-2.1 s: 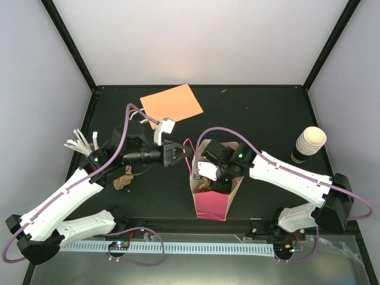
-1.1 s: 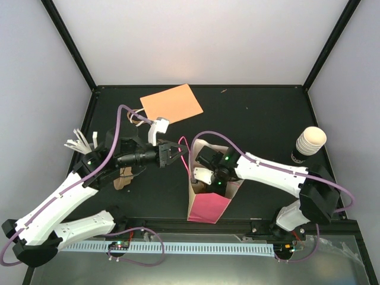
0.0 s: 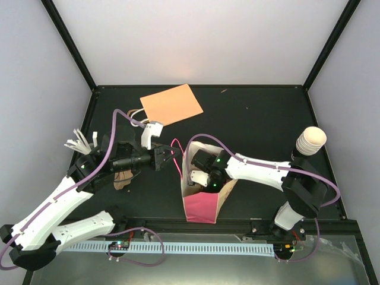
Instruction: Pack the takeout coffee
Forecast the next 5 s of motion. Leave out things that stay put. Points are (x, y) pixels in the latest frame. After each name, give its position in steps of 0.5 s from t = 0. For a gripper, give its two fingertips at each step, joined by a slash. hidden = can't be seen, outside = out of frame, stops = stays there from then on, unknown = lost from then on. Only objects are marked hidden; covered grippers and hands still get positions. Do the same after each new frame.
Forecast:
paper bag with pink handles: (206, 182) (210, 182) (212, 183) (214, 183) (215, 180) (214, 178) (212, 176) (209, 174) (198, 169) (183, 156) (177, 163)
brown pulp cup carrier: hidden (212, 190) (215, 191) (219, 192) (216, 187) (215, 184) (214, 182) (212, 181) (202, 175) (179, 161) (168, 162)
left gripper: (180, 150)/(180, 153) (179, 150)/(179, 152) (179, 150)/(179, 152) (179, 150)/(179, 153) (179, 150)/(179, 153) (180, 151)/(180, 153) (181, 150)/(181, 153) (178, 146)/(178, 148) (174, 135)/(174, 138) (178, 131)/(177, 133) (188, 145)/(187, 148)
right gripper: (206, 189)/(212, 191) (204, 192)/(215, 196) (203, 194)/(217, 198) (203, 191)/(219, 195) (202, 183)/(221, 190) (205, 171)/(225, 171) (211, 159)/(229, 153) (225, 145)/(232, 152) (224, 140)/(228, 151) (216, 147)/(223, 157) (213, 161)/(219, 170)

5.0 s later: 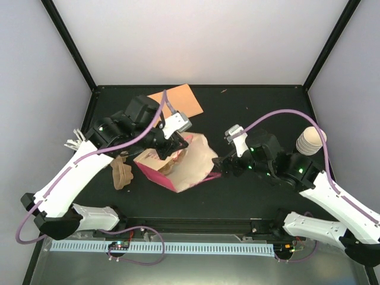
paper bag with pink handles: (177, 162) (178, 174) (179, 175) (179, 175) (180, 176) (180, 177) (182, 178) (184, 178) (184, 179) stops
brown pulp cup carrier: (168, 162) hidden hidden hidden hidden hidden (183, 170) (184, 170) stops
left gripper: (188, 143)/(187, 145) (189, 168)/(188, 171) (189, 166)/(188, 169) (189, 164)/(188, 167) (189, 165)/(188, 168) (189, 165)/(188, 168) (188, 167)/(187, 169) (190, 167)/(188, 170) stops
right gripper: (213, 160)/(218, 169) (210, 175)/(218, 182) (200, 188)/(208, 196) (192, 200)/(198, 209) (188, 199)/(193, 208) (184, 199)/(188, 208) (182, 195)/(186, 203) (189, 185)/(195, 189) (187, 183)/(196, 181) (178, 185)/(189, 180) (178, 185)/(190, 179)

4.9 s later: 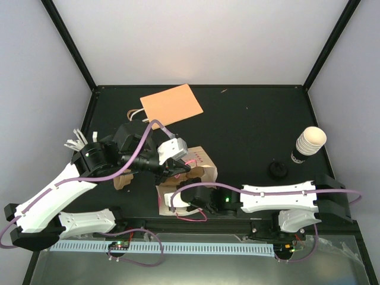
left gripper: (191, 168)/(190, 170) (192, 170)/(191, 172) (193, 172)/(191, 175) (194, 174)/(184, 182) (173, 146)/(166, 154) (159, 134)/(153, 138) (167, 144)/(160, 146) (173, 149)/(167, 151) (175, 149)/(169, 150) (177, 147)/(170, 148) (180, 150)/(175, 151)
right gripper: (178, 185)/(190, 179) (178, 183)/(189, 179) (176, 184)/(188, 179) (176, 184)/(187, 179) (176, 184)/(186, 179) (176, 184)/(186, 179) (174, 183)/(184, 178) (172, 181)/(182, 177) (182, 177)/(192, 172) (191, 176)/(200, 170) (182, 179)/(191, 173)

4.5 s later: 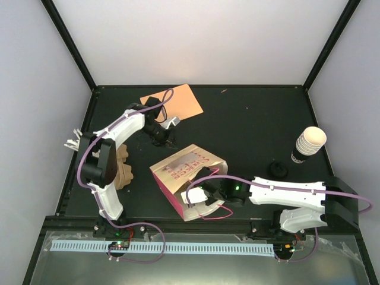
paper bag with pink handles: (189, 181) (186, 183) (182, 184) (180, 186) (180, 189) (180, 188) (179, 188) (179, 186) (180, 183) (178, 171) (177, 160)
left gripper: (177, 147)/(170, 148) (180, 150)/(175, 151) (184, 153)/(180, 155) (186, 155)/(183, 157) (186, 156)/(183, 158) (186, 157)/(183, 158) (186, 156)/(183, 158) (186, 155)/(183, 157) (188, 151)/(185, 153) (185, 129)/(179, 134) (167, 114)/(160, 125)
right gripper: (191, 176)/(201, 170) (181, 179)/(190, 174) (172, 183)/(179, 178) (165, 186)/(172, 180) (163, 186)/(170, 181) (164, 186)/(171, 181) (163, 186)/(170, 180) (163, 183)/(171, 178) (168, 176)/(175, 172) (175, 166)/(183, 164) (179, 159)/(190, 161)

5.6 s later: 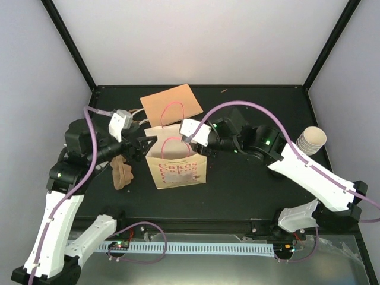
paper bag with pink handles: (177, 157) (177, 156) (177, 156) (177, 156) (177, 156) (185, 145) (205, 127) (208, 124) stops
left gripper: (157, 138)/(146, 153) (156, 132)/(147, 148) (153, 135)/(144, 151) (154, 134)/(145, 151) (155, 134)/(145, 150) (154, 134)/(145, 151) (155, 134)/(146, 151) (154, 142)/(148, 155) (153, 149)/(151, 160) (156, 154)/(155, 163) (160, 157)/(159, 165)
right gripper: (191, 146)/(197, 142) (180, 131)/(185, 134) (178, 124)/(182, 127) (181, 124)/(185, 126) (180, 122)/(183, 124) (190, 112)/(193, 113) (214, 96)/(216, 97) (218, 94)/(221, 96) (233, 98)/(237, 113) (244, 117)/(244, 134) (252, 130)/(252, 145)

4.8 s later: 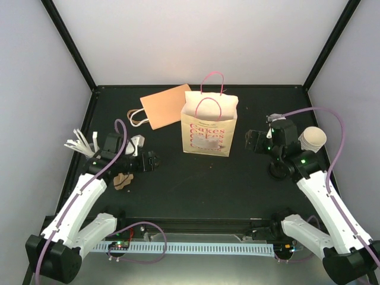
stack of paper cups: (308, 144) (308, 144) (308, 144) (308, 144) (308, 144) (308, 144) (308, 143) (307, 142) (299, 140) (292, 137) (287, 134)
left gripper: (159, 157)/(158, 165) (163, 156)/(160, 164) (166, 156)/(163, 163) (169, 155)/(164, 162) stops
right gripper: (248, 132)/(246, 147) (262, 128)/(264, 140) (276, 123)/(282, 133) (288, 120)/(297, 127) (289, 124)/(298, 129) (291, 128)/(299, 130) (293, 127)/(300, 129) (294, 126)/(300, 129) (289, 126)/(295, 128) (281, 123)/(287, 125) (273, 121)/(279, 123)

